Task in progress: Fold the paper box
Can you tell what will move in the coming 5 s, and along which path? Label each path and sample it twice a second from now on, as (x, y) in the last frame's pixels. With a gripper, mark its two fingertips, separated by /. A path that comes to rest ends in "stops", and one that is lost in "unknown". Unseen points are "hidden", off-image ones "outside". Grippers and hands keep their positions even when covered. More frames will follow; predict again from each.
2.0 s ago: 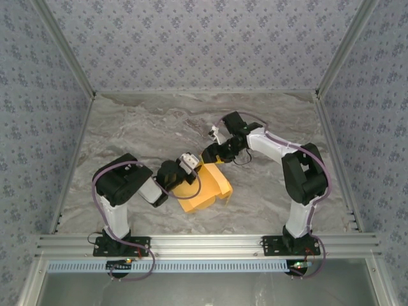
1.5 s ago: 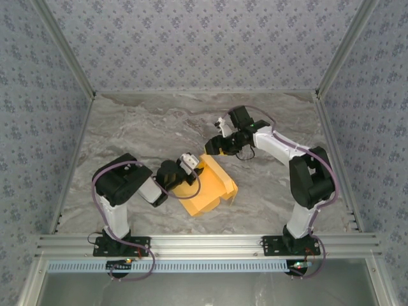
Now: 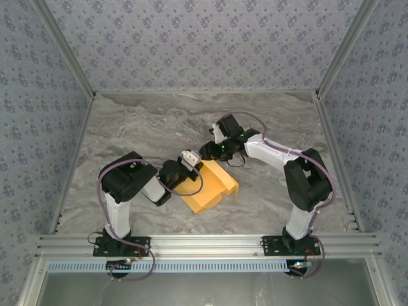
yellow paper box: (207, 185) (200, 180) (187, 173) (183, 174) (188, 173) (194, 172) (199, 171) (201, 171) (202, 171) stops
robot's left gripper: (202, 156)/(203, 156) (192, 153)/(193, 154) (176, 148)/(177, 148) (174, 148)/(175, 148) (173, 149)/(174, 150) (174, 154)/(175, 154) (177, 158)/(182, 158) (179, 159)/(191, 160) (148, 144)/(166, 138) (168, 155)/(182, 152) (176, 160)/(185, 158)
robot's right gripper: (201, 158)/(210, 158) (217, 153)/(229, 150) (228, 166)/(238, 155) (210, 173)/(214, 163) (202, 169)/(209, 159) (206, 164)/(211, 159) (210, 153)/(214, 151) (215, 154)/(218, 153) (215, 153)/(219, 152) (208, 157)/(212, 154) (206, 156)/(212, 152)

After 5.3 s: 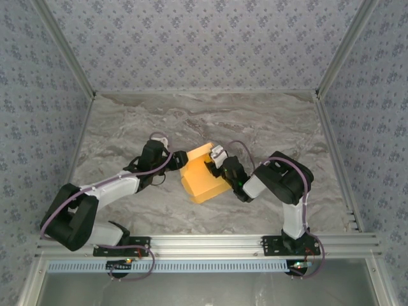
robot's right gripper: (207, 157)/(216, 152) (211, 155)/(220, 149) (208, 147)/(211, 145) (209, 153)/(217, 150) (209, 151)/(217, 148) (218, 148)/(223, 148) (216, 152)/(227, 150) (215, 156)/(226, 149) (207, 171)/(214, 161) (185, 180)/(194, 169) (188, 176)/(197, 166)

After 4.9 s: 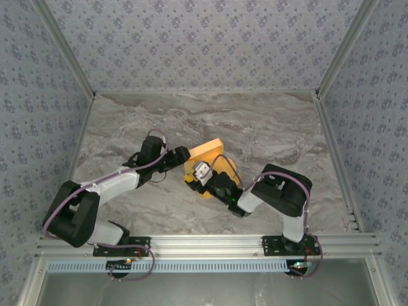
yellow paper box: (210, 170) (210, 170) (210, 170) (210, 170) (212, 170) (218, 168) (214, 152) (210, 136) (208, 138) (207, 140) (206, 143)
robot's left gripper: (177, 160)/(189, 154) (182, 136)/(200, 137) (215, 130)/(230, 142) (213, 136)/(227, 148) (213, 146)/(223, 154) (215, 147)/(221, 151) (190, 136)/(197, 135) (186, 130)/(193, 126) (184, 138)/(190, 133) stops
robot's right gripper: (186, 174)/(196, 164) (207, 166)/(216, 155) (270, 132)/(287, 134) (274, 136)/(290, 140) (274, 135)/(289, 139) (271, 136)/(285, 140) (241, 137)/(256, 135) (211, 189)/(216, 173) (199, 168)/(203, 157) (196, 161)/(198, 154) (192, 167)/(192, 158)

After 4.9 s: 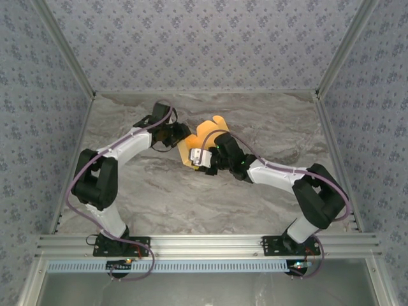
yellow paper box: (206, 142) (205, 145) (205, 151) (205, 152) (206, 152) (206, 152) (205, 153) (205, 155) (206, 157) (206, 161) (205, 161)
robot's left gripper: (183, 140)/(189, 135) (184, 142)/(190, 138) (183, 147)/(189, 143) (185, 147)/(191, 143) (185, 147)/(191, 143) (185, 148)/(191, 144) (185, 149)/(191, 144) (183, 152)/(190, 147) (185, 153)/(192, 148) (185, 153)/(191, 149) (184, 156)/(191, 152)
robot's right gripper: (194, 164)/(195, 157) (190, 169)/(190, 167) (189, 176)/(188, 169) (193, 175)/(192, 166) (194, 177)/(194, 169) (195, 175)/(195, 166) (190, 178)/(189, 174) (188, 181)/(187, 178) (192, 179)/(190, 173) (189, 182)/(189, 180) (189, 185)/(187, 182)

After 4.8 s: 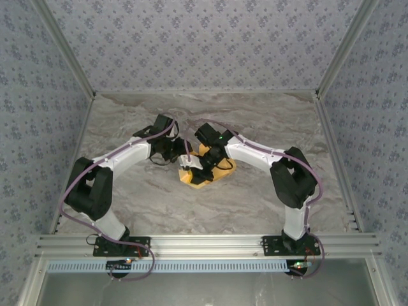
yellow paper box: (206, 164) (204, 156) (203, 149) (202, 145) (201, 144) (200, 143) (200, 143) (199, 139) (200, 135) (202, 136) (203, 139)
robot's left gripper: (184, 156)/(190, 152) (184, 154)/(191, 149) (179, 148)/(185, 142) (178, 148)/(183, 142) (177, 150)/(182, 143) (176, 149)/(180, 142) (176, 151)/(181, 144) (174, 144)/(178, 138) (178, 129)/(184, 127) (176, 128)/(182, 125) (179, 139)/(184, 135)
robot's right gripper: (188, 184)/(188, 182) (193, 185)/(191, 177) (195, 176)/(197, 164) (188, 173)/(192, 161) (188, 173)/(192, 162) (187, 170)/(191, 161) (185, 178)/(189, 162) (205, 148)/(224, 141) (225, 157)/(233, 168) (228, 153)/(241, 160) (221, 140)/(235, 136)

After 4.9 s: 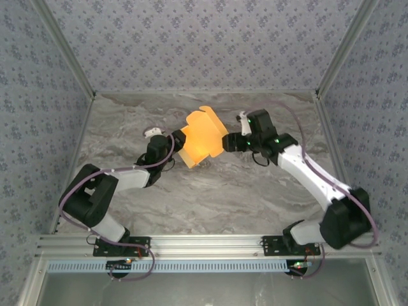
yellow paper box: (202, 137) (205, 145) (207, 160) (208, 168) (208, 169) (208, 170) (205, 169) (203, 169) (201, 167) (200, 170) (201, 178)
robot's left gripper: (177, 137)/(182, 132) (181, 141)/(187, 135) (168, 149)/(180, 140) (160, 154)/(176, 151) (172, 159)/(187, 162) (177, 157)/(187, 161) (184, 156)/(187, 157) (185, 157)/(187, 157) (184, 156)/(187, 156) (183, 161)/(186, 161) (180, 166)/(191, 168)
robot's right gripper: (225, 142)/(241, 140) (221, 141)/(224, 139) (222, 146)/(222, 145) (210, 145)/(210, 139) (228, 138)/(237, 125) (232, 164)/(240, 158) (223, 161)/(226, 158) (219, 158)/(221, 156) (217, 159)/(220, 157) (216, 165)/(219, 162) (215, 176)/(221, 169)

